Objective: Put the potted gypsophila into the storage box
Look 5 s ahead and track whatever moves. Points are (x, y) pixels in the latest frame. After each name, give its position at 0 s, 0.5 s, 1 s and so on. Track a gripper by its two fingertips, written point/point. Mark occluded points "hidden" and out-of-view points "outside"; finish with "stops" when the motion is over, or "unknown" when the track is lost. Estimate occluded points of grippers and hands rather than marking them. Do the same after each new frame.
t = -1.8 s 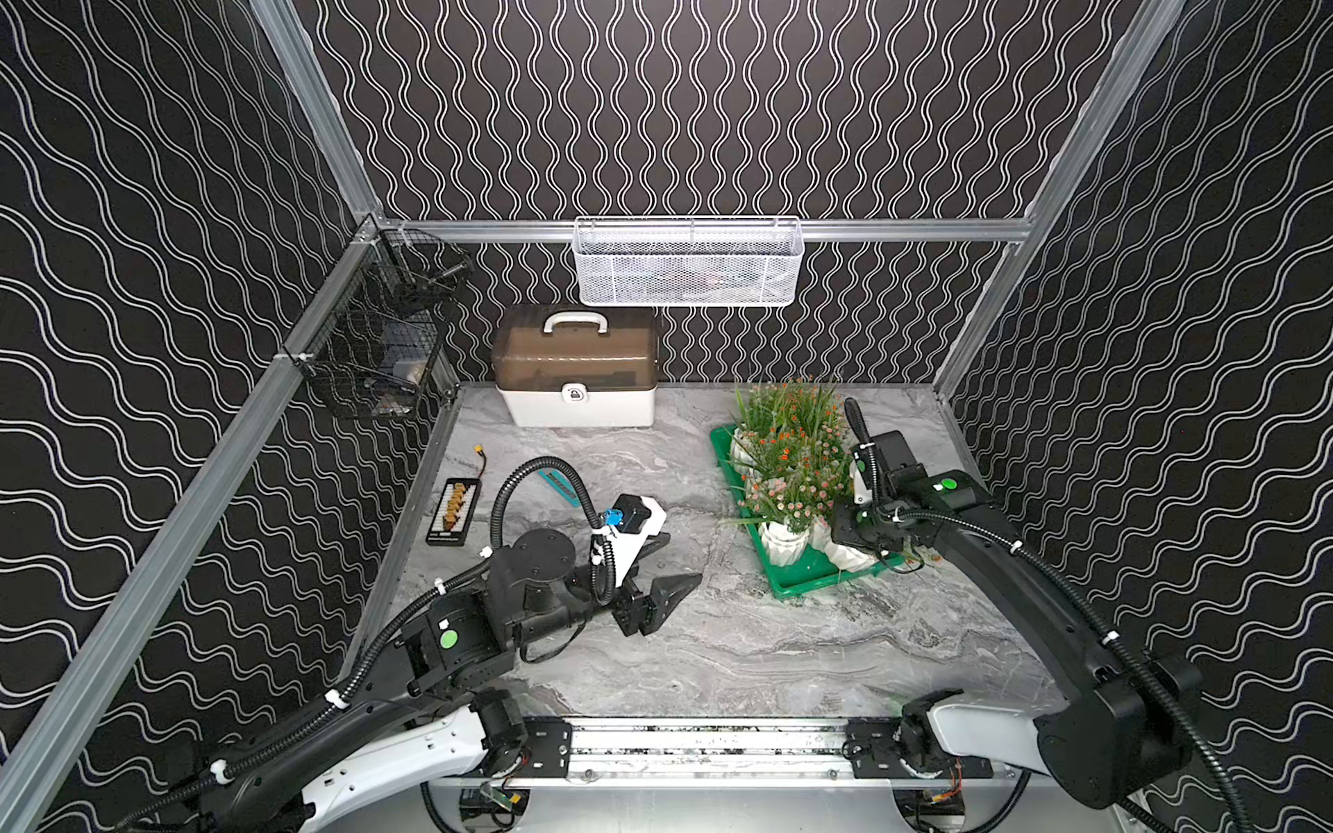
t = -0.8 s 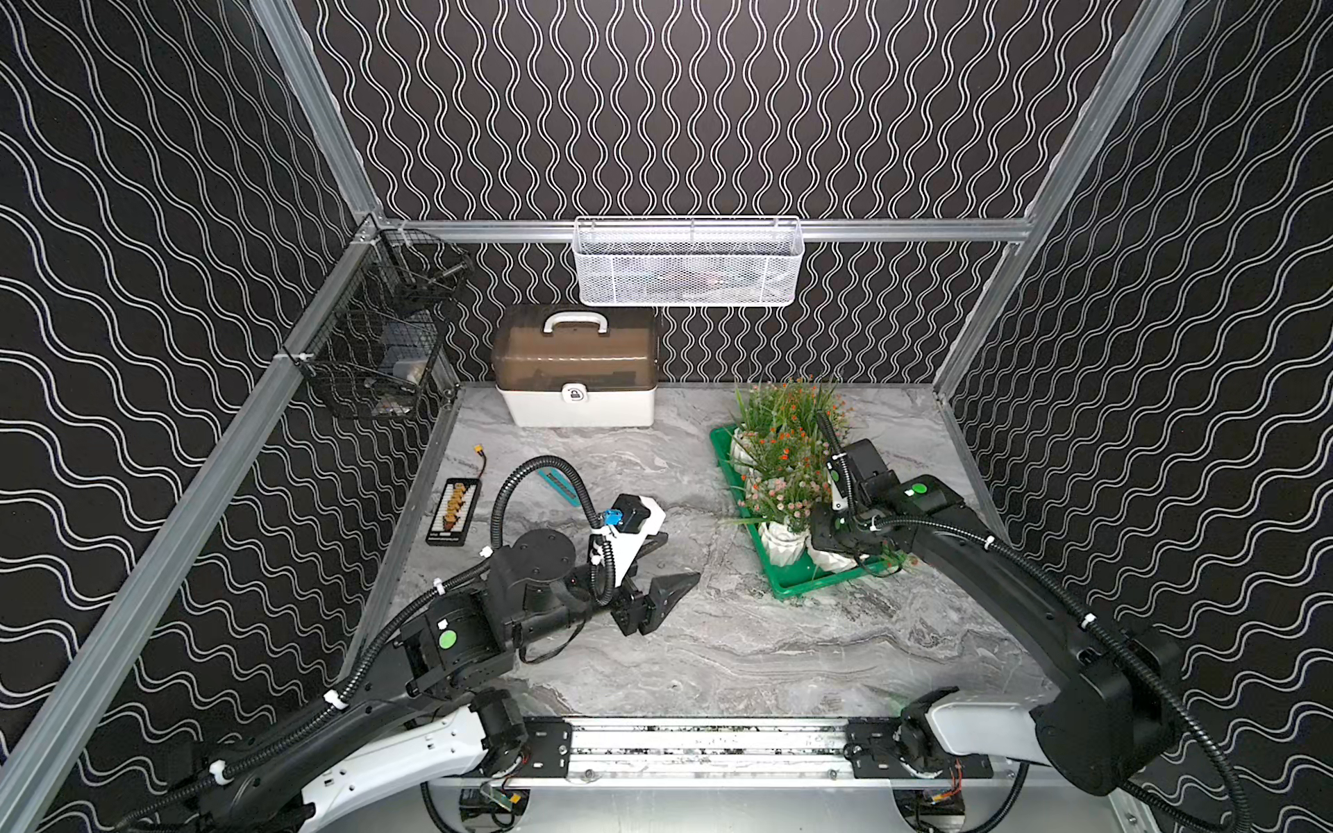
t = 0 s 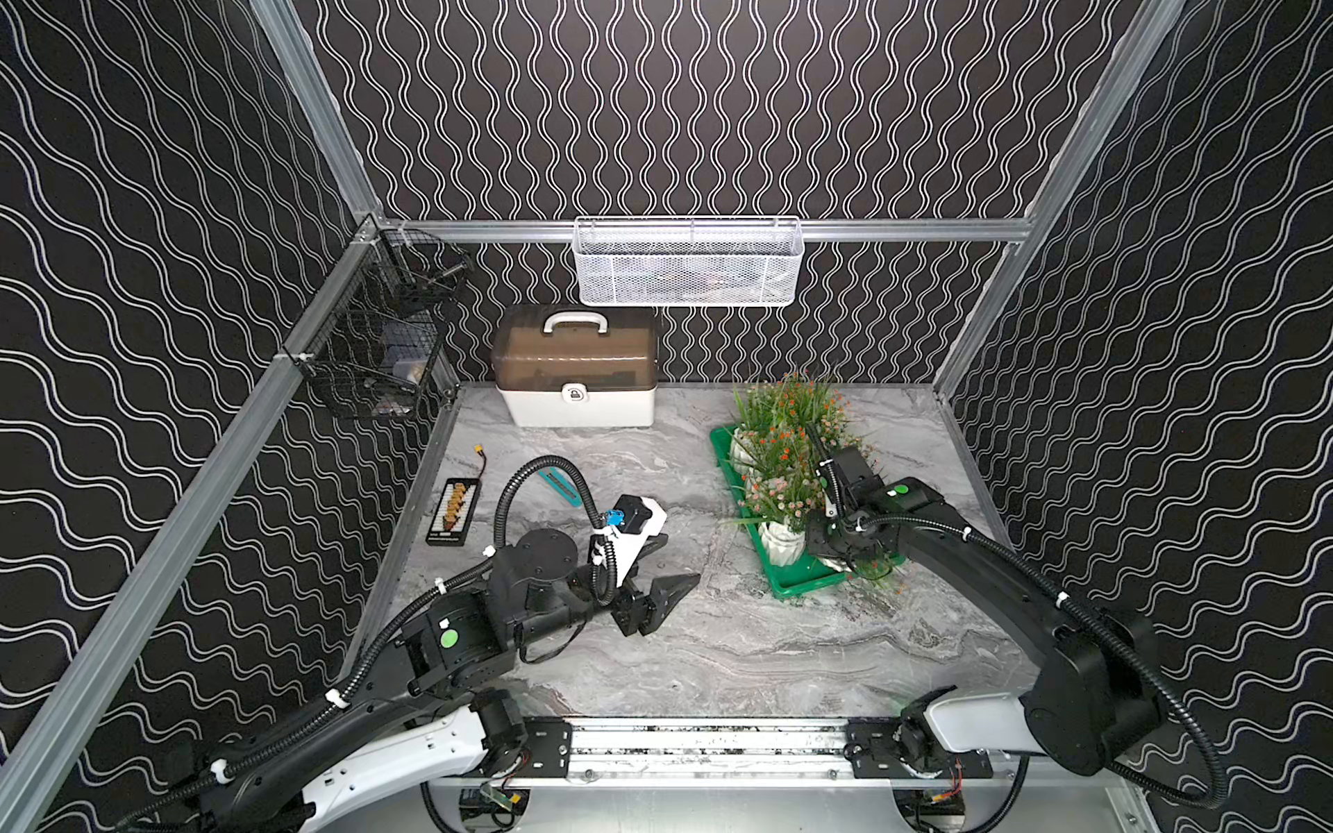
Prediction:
robot's right gripper: (816, 547)/(821, 547) (818, 544)/(823, 544) (831, 544)/(836, 544) (837, 553)/(841, 553) (823, 538)/(828, 538) (824, 531)/(829, 531) (821, 526)/(826, 527) (825, 521)/(829, 522) (825, 519)/(829, 520) (823, 522)/(827, 523) (816, 536)/(820, 537)

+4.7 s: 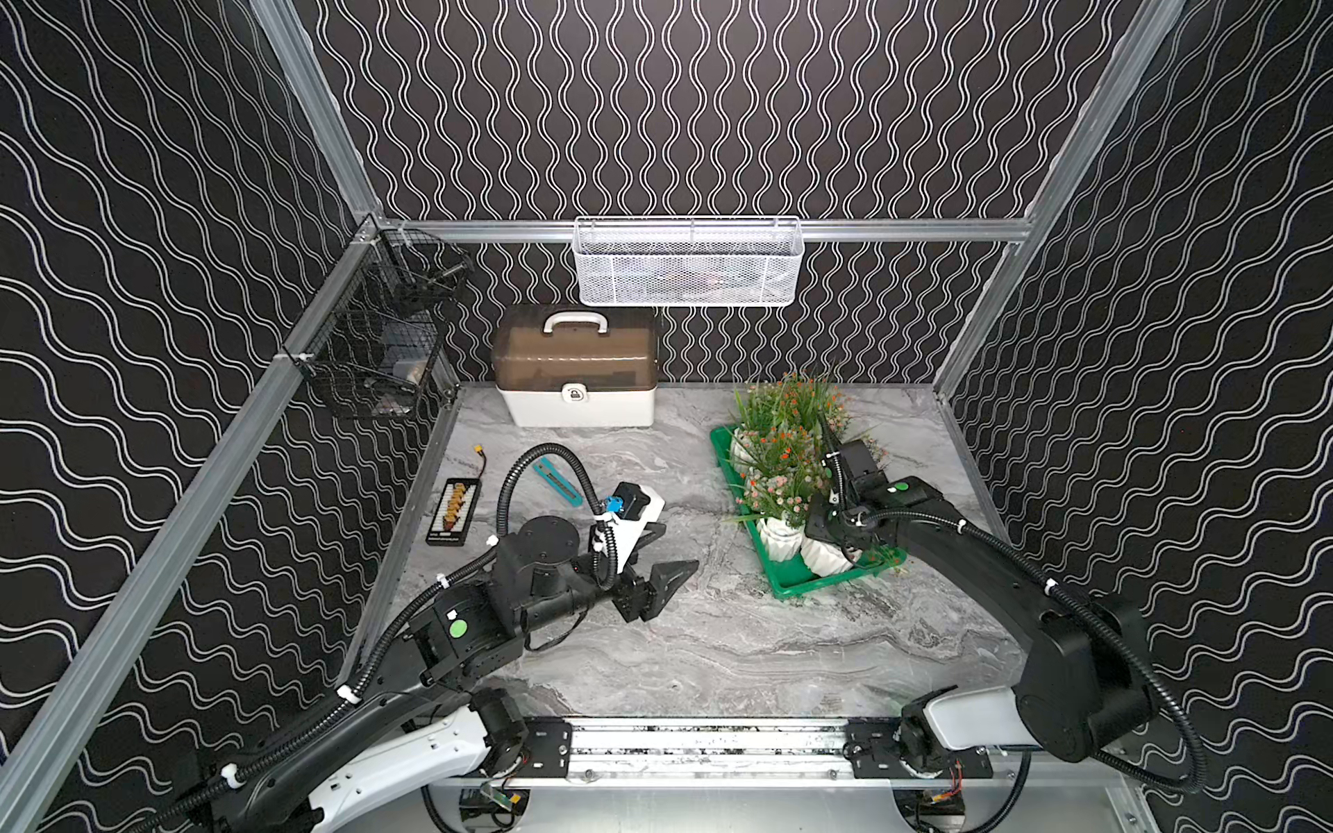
robot's left gripper: (666, 529)/(696, 564) (666, 529)/(697, 564) (666, 529)/(697, 564) (665, 529)/(696, 564) (659, 526)/(691, 560) (636, 512)/(680, 546) (607, 473)/(668, 499) (550, 441)/(617, 454) (475, 479)/(534, 468) (491, 511)/(545, 503) (518, 520)/(568, 519)
robot's right gripper: (818, 528)/(822, 529) (812, 538)/(817, 539) (809, 537)/(816, 539) (807, 527)/(819, 530) (814, 512)/(832, 516) (809, 479)/(858, 484) (828, 429)/(884, 434) (925, 431)/(977, 455) (977, 488)/(1010, 529) (973, 494)/(1004, 535) (964, 495)/(994, 534)

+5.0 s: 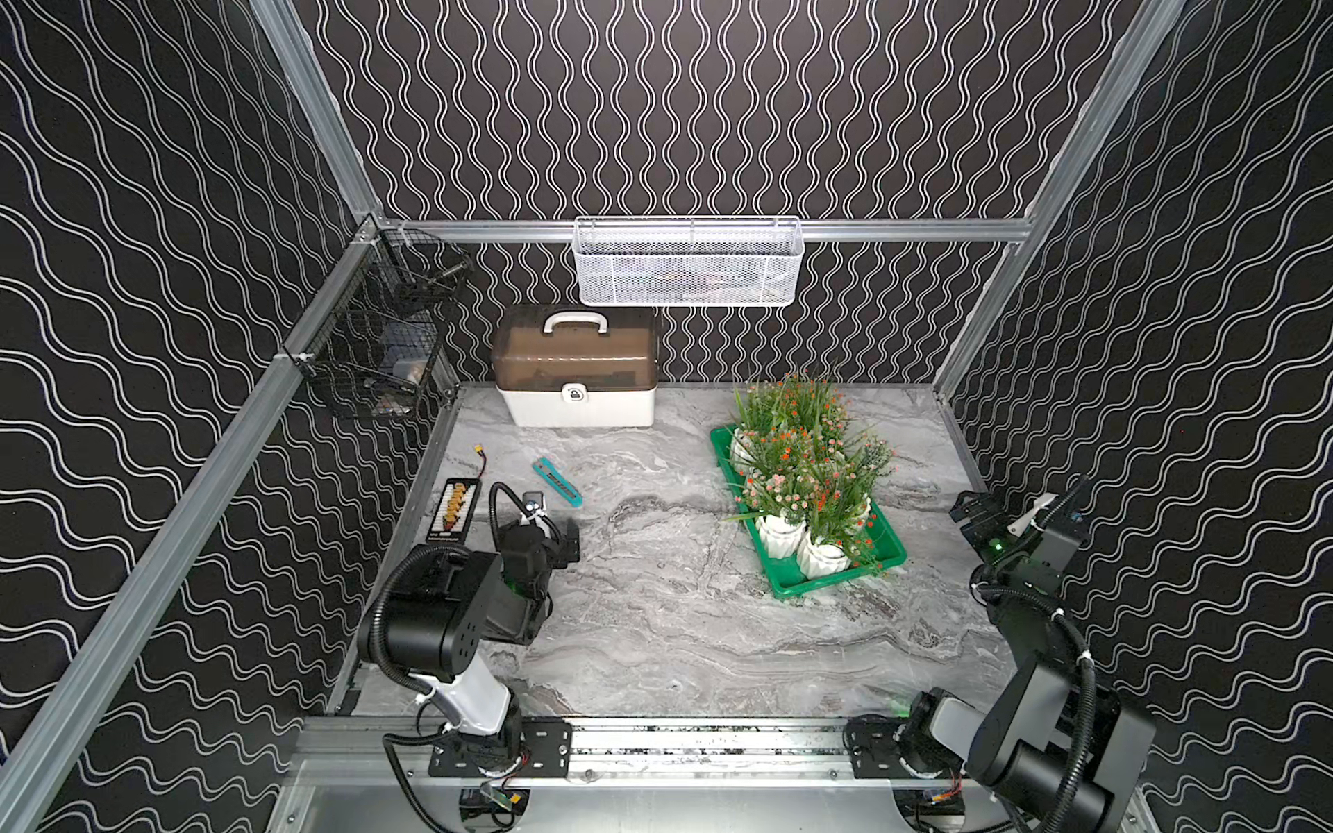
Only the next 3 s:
robot's right gripper: (964, 495)/(994, 534) (926, 497)/(960, 529) (892, 501)/(934, 524) (877, 496)/(923, 513) stops

